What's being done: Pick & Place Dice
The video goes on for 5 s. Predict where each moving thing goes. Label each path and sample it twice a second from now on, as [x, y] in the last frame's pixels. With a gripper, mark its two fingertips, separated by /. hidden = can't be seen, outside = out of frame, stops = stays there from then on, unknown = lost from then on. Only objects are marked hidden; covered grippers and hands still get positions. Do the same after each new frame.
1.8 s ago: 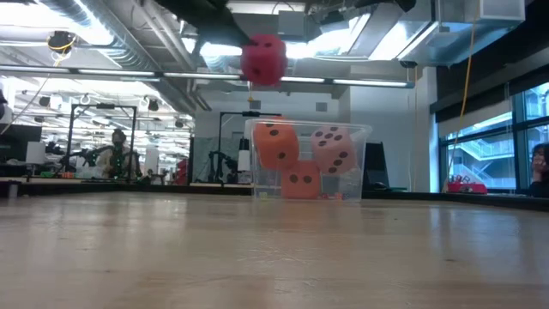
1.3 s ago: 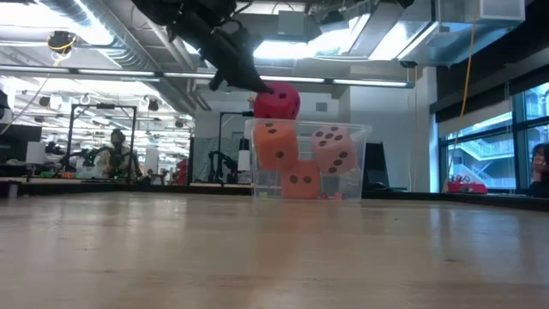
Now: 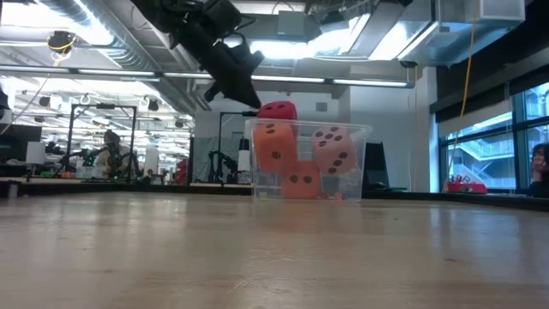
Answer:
large red die: [277, 122] [276, 121] [276, 121] [274, 124] [272, 122] [267, 119] stops
robot's left gripper: [256, 107]/[256, 107] [258, 105]/[258, 105] [273, 90]/[273, 90] [274, 116]/[274, 116] [269, 121]/[269, 121] [266, 95]/[266, 95] [265, 60]/[265, 60] outside outside outside [143, 22]/[143, 22]
robot's right gripper: outside outside outside outside outside outside outside outside outside [417, 4]/[418, 20] [421, 12]/[416, 30]

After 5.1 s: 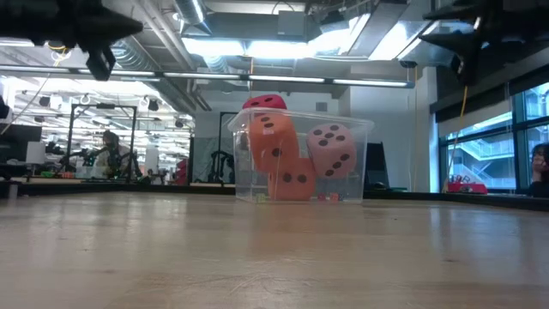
robot's left gripper: [143, 29]/[143, 29] [145, 67]/[145, 67] [141, 88]/[141, 88] [146, 97]/[146, 97] [146, 106]/[146, 105] [142, 119]/[142, 118] [139, 114]/[139, 113] [149, 78]/[149, 78] [148, 85]/[148, 85] stops
robot's right gripper: [422, 15]/[418, 34] [419, 66]/[418, 82] [418, 89]/[418, 105] [418, 97]/[417, 113] [417, 99]/[416, 111] [434, 82]/[426, 94] [420, 73]/[416, 82] [438, 82]/[428, 87] stops

